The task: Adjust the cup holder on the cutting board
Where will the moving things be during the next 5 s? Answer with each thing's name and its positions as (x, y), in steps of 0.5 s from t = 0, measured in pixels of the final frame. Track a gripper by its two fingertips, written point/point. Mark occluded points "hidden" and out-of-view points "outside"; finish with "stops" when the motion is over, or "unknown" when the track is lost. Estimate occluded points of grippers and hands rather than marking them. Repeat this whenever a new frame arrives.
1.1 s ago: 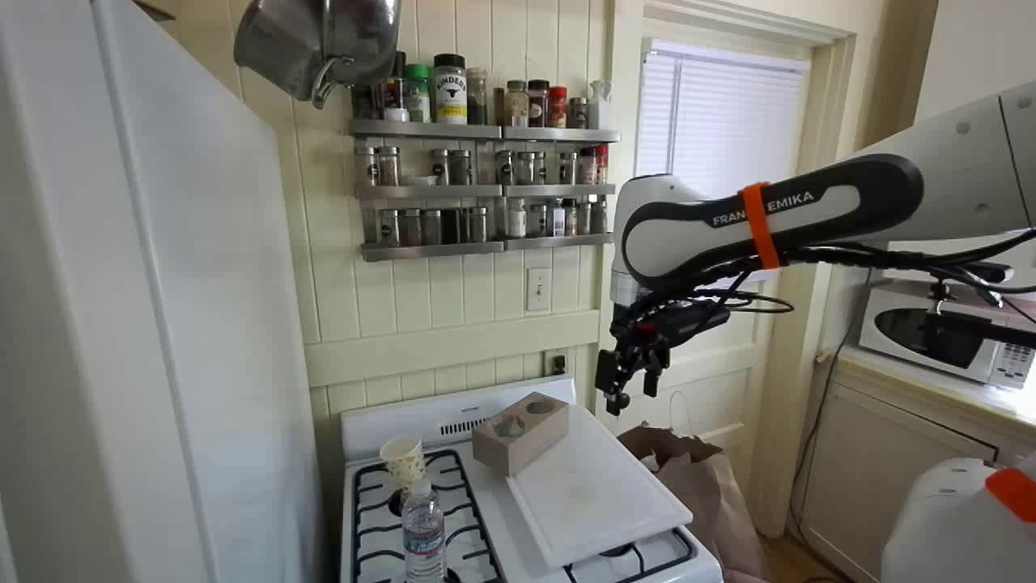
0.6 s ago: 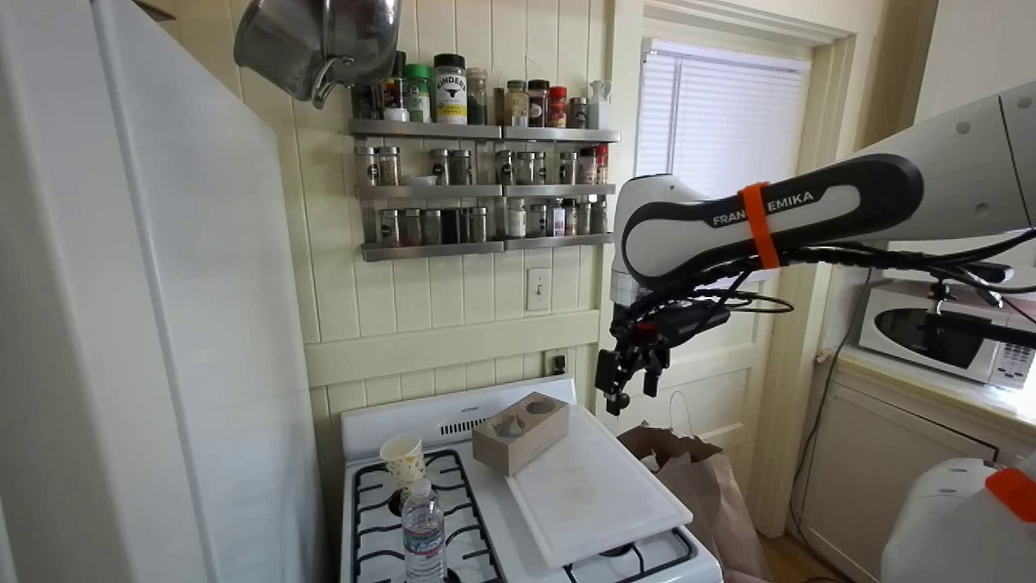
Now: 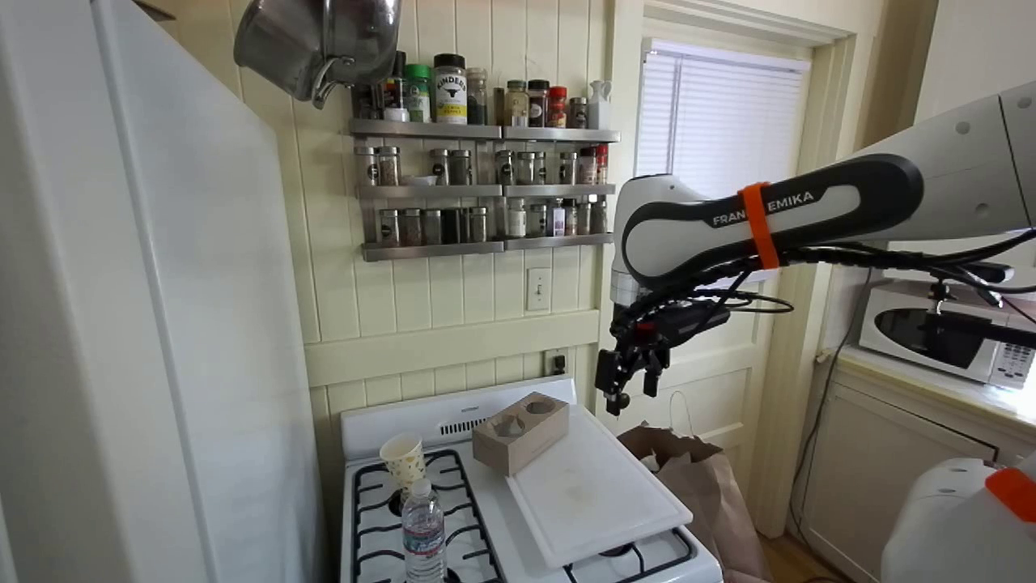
gripper: (649, 396)/(615, 413) (649, 396)/(615, 413) (631, 373)/(600, 393) (604, 353)/(576, 373) (582, 343)/(551, 353) (580, 345)/(548, 354) (596, 370)/(568, 386) (579, 385)/(552, 402) (561, 395)/(538, 412) (550, 408)/(531, 428) (537, 406)/(516, 424)

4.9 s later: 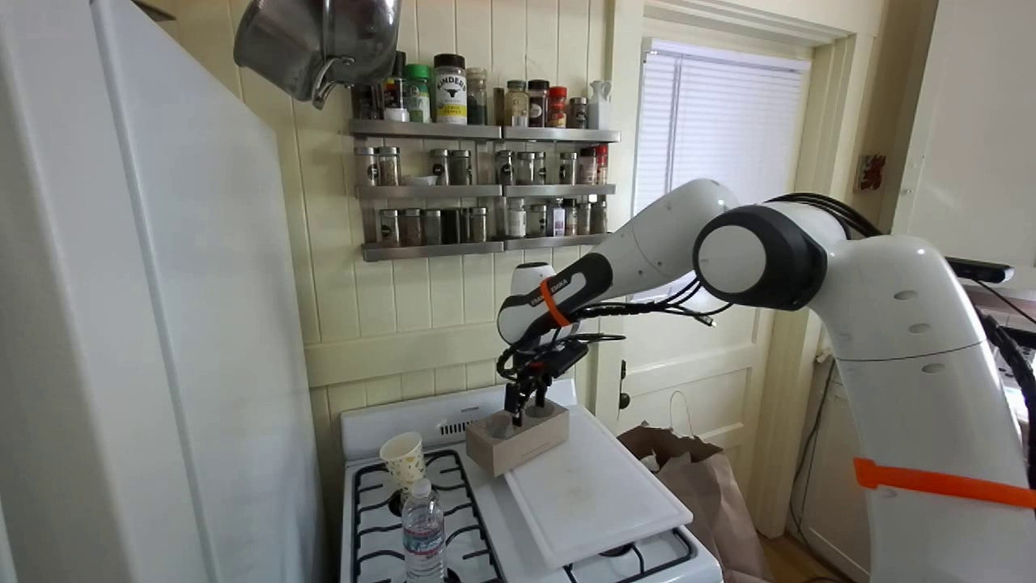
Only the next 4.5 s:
brown cardboard cup holder: (518, 436) (518, 436) (518, 436) (524, 431) (549, 408) (555, 416) (556, 423) stops
gripper: (539, 407)/(519, 425) (532, 405)/(509, 420) (532, 413)/(510, 425) (528, 419)/(518, 424) (545, 403)/(543, 404) (550, 413)/(548, 413) (558, 421)/(545, 419) (576, 422)/(544, 418) (572, 403)/(536, 407) (577, 409)/(543, 423)

